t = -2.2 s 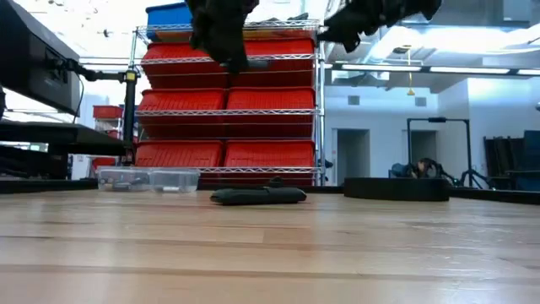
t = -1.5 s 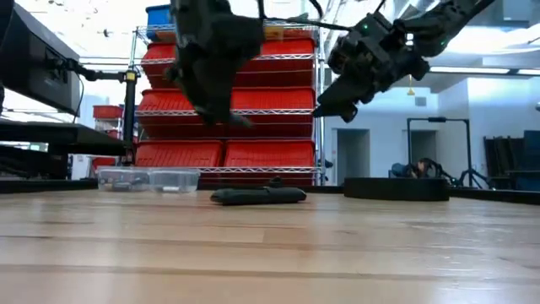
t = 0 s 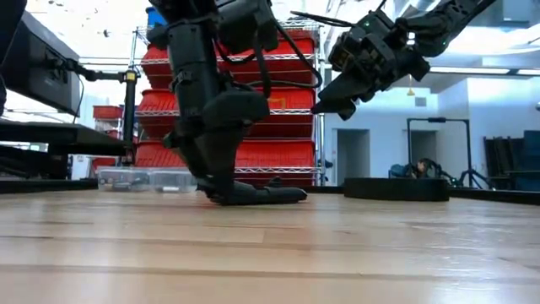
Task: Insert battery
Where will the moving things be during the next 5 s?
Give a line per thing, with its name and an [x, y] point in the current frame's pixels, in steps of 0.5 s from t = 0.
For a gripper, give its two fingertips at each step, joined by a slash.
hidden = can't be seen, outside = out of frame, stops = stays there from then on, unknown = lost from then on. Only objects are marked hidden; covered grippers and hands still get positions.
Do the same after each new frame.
left gripper: [219, 194]/[227, 196] [222, 192]/[234, 195] [226, 190]/[242, 194] [226, 189]/[244, 194] [223, 190]/[243, 194] [223, 191]/[247, 194] [223, 192]/[251, 194] [224, 192]/[256, 193] [218, 180]/[249, 180] [182, 158]/[205, 154] [176, 197]/[199, 191]
right gripper: [310, 111]/[318, 96] [311, 111]/[319, 97] [312, 112]/[320, 97] [312, 112]/[320, 97] [312, 112]/[320, 97] [312, 112]/[320, 97] [313, 112]/[320, 97] [313, 112]/[320, 97] [311, 121]/[318, 108] [304, 166]/[309, 161] [301, 195]/[306, 191]

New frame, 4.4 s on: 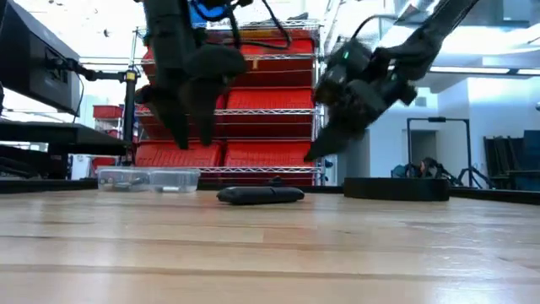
black remote control: [261, 195] [259, 195] [257, 195] [255, 195] [255, 195] [255, 195] [255, 195] [255, 195] [256, 196] [264, 178] [278, 98]
black battery cover: [246, 193] [244, 193] [241, 193] [240, 193] [239, 193] [239, 193] [239, 193] [239, 193] [240, 193] [247, 175] [260, 93]
left gripper: [184, 149]/[207, 145] [173, 196]/[196, 189] [186, 200]/[211, 196] [191, 195]/[215, 188] [189, 182]/[212, 169] [219, 157]/[240, 138] [231, 164]/[253, 155] [229, 186]/[251, 192] [232, 194]/[248, 202] [243, 177]/[255, 183] [264, 95]/[277, 98]
right gripper: [305, 159]/[310, 154] [302, 195]/[307, 191] [296, 196]/[302, 192] [295, 182]/[300, 178] [297, 159]/[302, 155] [304, 99]/[308, 95] [311, 76]/[316, 72] [317, 82]/[321, 78] [319, 84]/[323, 80] [320, 86]/[325, 82] [323, 64]/[327, 60]

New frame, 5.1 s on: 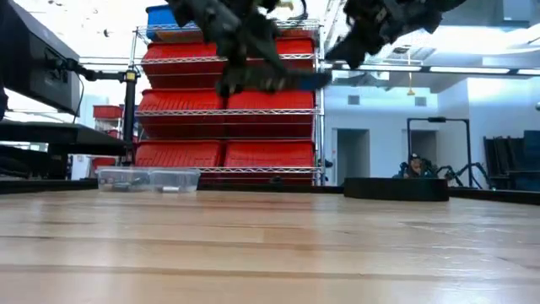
black remote control: [281, 79] [289, 15] [290, 51] [289, 112] [288, 173] [327, 195] [343, 204] [343, 204] [343, 204] [315, 108] hidden
black battery cover: [262, 73] hidden hidden hidden hidden [374, 200] [374, 200] [374, 200] [374, 200] [342, 104] hidden
left gripper: [269, 76]/[283, 79] [271, 13]/[283, 13] [266, 0]/[279, 0] [260, 0]/[273, 0] [253, 0]/[268, 0] [225, 0]/[243, 0] [190, 0]/[209, 0] outside outside outside outside
right gripper: [323, 58]/[327, 54] [300, 17]/[305, 9] [295, 6]/[301, 0] [294, 3]/[303, 0] [294, 0]/[304, 0] [321, 48]/[328, 45] [333, 104]/[340, 90] [342, 174]/[347, 175] [344, 209]/[348, 219] [315, 106]/[318, 115] [290, 26]/[294, 34]

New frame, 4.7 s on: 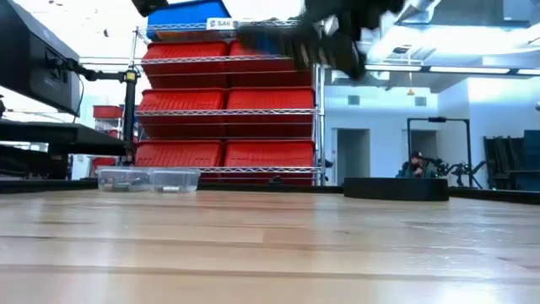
black remote control: [297, 44] hidden hidden hidden [283, 35] [292, 107] [293, 165] [285, 181] [284, 182] [283, 182] [280, 187]
left gripper: outside outside outside outside [268, 35]/[275, 25] [275, 105]/[284, 96] [276, 162]/[288, 155] [270, 179]/[284, 174] [265, 179]/[283, 172] [260, 178]/[282, 171] [246, 182]/[267, 173]
right gripper: [297, 35]/[300, 46] [285, 19]/[290, 25] [273, 3]/[280, 4] [274, 0]/[282, 0] [301, 4]/[309, 0] [332, 23]/[333, 1] [346, 39]/[341, 8] [351, 46]/[343, 19] [354, 52]/[346, 23] [356, 57]/[348, 28] [359, 59]/[350, 31]

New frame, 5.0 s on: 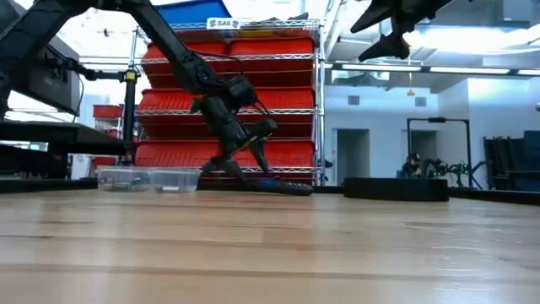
left gripper: [246, 182]/[267, 173] [234, 132]/[261, 129] [226, 71]/[241, 68] [209, 43]/[216, 41] [201, 33]/[207, 31] [198, 26]/[204, 24] [183, 45]/[189, 42] [164, 69]/[170, 66] [145, 93]/[151, 91] [142, 98]/[148, 95] [143, 97]/[148, 95]
right gripper: [359, 59]/[350, 31] [365, 68]/[356, 39] [370, 36]/[368, 21] [411, 27]/[414, 21] [421, 51]/[424, 46] [414, 89]/[417, 84] [413, 97]/[416, 93] stops

